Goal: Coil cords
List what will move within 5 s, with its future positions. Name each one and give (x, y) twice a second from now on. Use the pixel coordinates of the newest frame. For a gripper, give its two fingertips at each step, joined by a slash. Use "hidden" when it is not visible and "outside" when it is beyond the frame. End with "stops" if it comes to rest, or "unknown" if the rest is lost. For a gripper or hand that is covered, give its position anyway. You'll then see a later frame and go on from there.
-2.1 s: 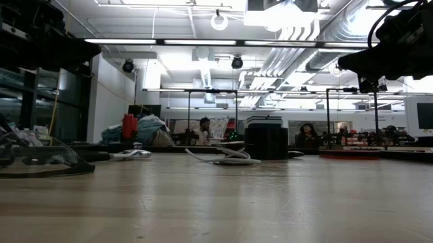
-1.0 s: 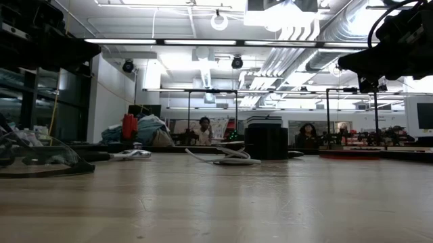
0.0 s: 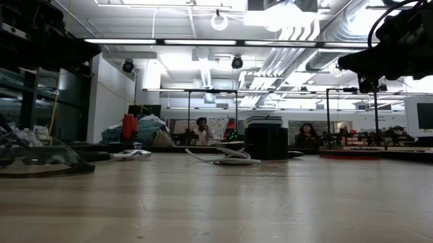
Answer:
robot's left gripper: (102, 47)/(101, 47) (102, 47)/(101, 47) (102, 47)/(101, 47) (102, 47)/(101, 47) (102, 47)/(101, 47) (102, 47)/(101, 47) (102, 47)/(101, 47) (102, 47)/(101, 47) (101, 40)/(101, 40) (118, 3)/(118, 2) (165, 2)/(165, 2)

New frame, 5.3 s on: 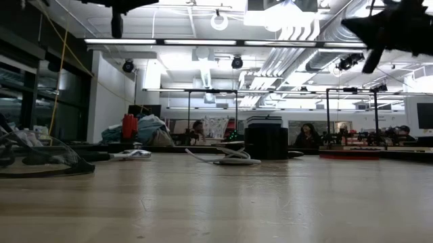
white cord: (230, 157) (230, 157) (230, 157) (230, 157) (230, 157) (230, 157) (231, 157) (231, 156) (234, 131) (238, 107) hidden
robot's left gripper: outside (159, 30)/(159, 30) (146, 40)/(148, 35) (159, 43)/(162, 21) (176, 89)/(186, 67) (190, 129)/(205, 106) (215, 146)/(230, 124) (218, 146)/(230, 128) (229, 122)/(229, 122) (202, 38)/(202, 38) outside
robot's right gripper: (340, 24)/(340, 24) outside (290, 34)/(292, 38) (297, 39)/(300, 53) (322, 55)/(324, 65) (333, 75)/(337, 85) (327, 73)/(332, 84) (326, 72)/(331, 84) (322, 69)/(328, 82) (281, 14)/(282, 38) outside

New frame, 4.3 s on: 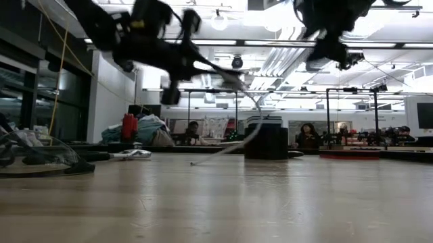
white cord: (238, 107) hidden hidden hidden (254, 14) (254, 3) hidden hidden hidden hidden (237, 35)
robot's left gripper: (220, 69)/(220, 69) outside outside outside outside outside outside outside outside outside outside
robot's right gripper: (300, 42)/(304, 62) outside/(267, 10) outside outside outside outside outside outside outside outside outside

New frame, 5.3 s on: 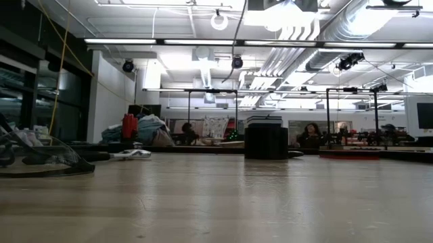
white cord: (236, 38) (239, 29) (241, 24) (214, 24) (209, 19) (208, 32) (183, 40) (180, 42) (189, 45) (181, 45) (202, 41)

